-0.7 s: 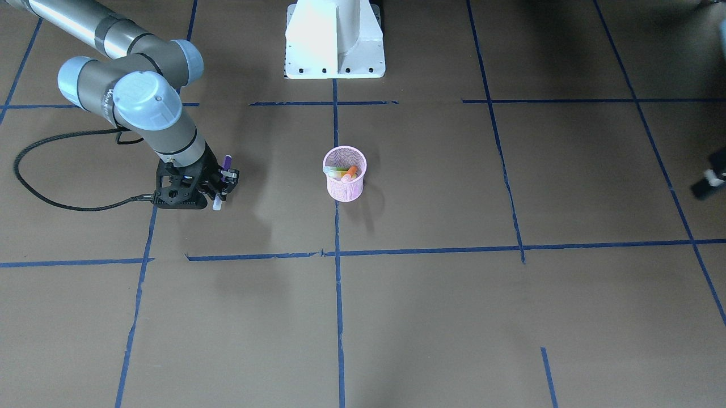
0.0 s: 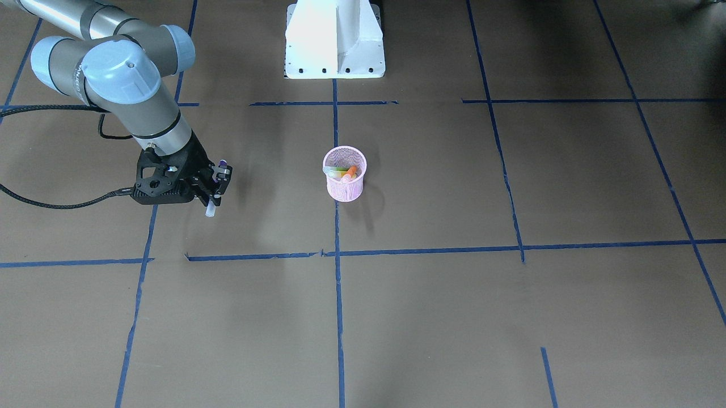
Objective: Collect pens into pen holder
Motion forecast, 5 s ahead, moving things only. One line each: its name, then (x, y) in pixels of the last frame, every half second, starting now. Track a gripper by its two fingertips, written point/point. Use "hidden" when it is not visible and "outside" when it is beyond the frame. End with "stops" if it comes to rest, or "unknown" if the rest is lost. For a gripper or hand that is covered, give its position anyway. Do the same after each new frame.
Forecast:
purple pen: (217, 188) (237, 192) (258, 197) (282, 188) (308, 170) (334, 153) (348, 149) (351, 156) (353, 162) stops
robot's right gripper: (217, 205)/(209, 206) (222, 213)/(213, 214) (261, 211)/(252, 213) (303, 190)/(293, 193) (327, 167)/(317, 169) (350, 149)/(341, 152) (360, 162)/(351, 165) (358, 170)/(350, 172) (364, 167)/(344, 174) (368, 155)/(322, 174) (277, 178)/(224, 195)

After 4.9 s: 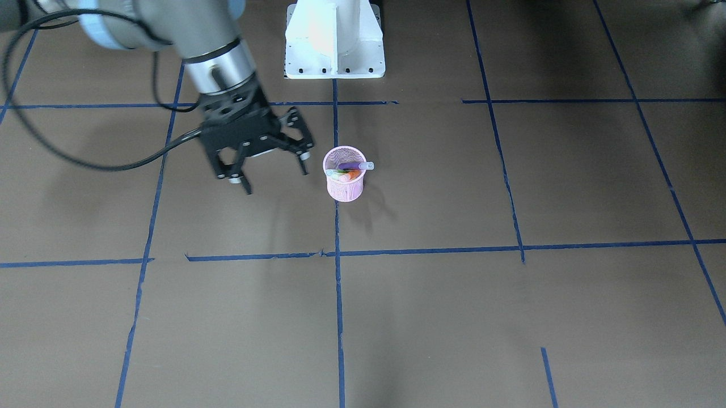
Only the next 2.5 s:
robot's right gripper: (294, 175)/(242, 193) (156, 193)/(102, 206) (14, 195)/outside outside outside outside

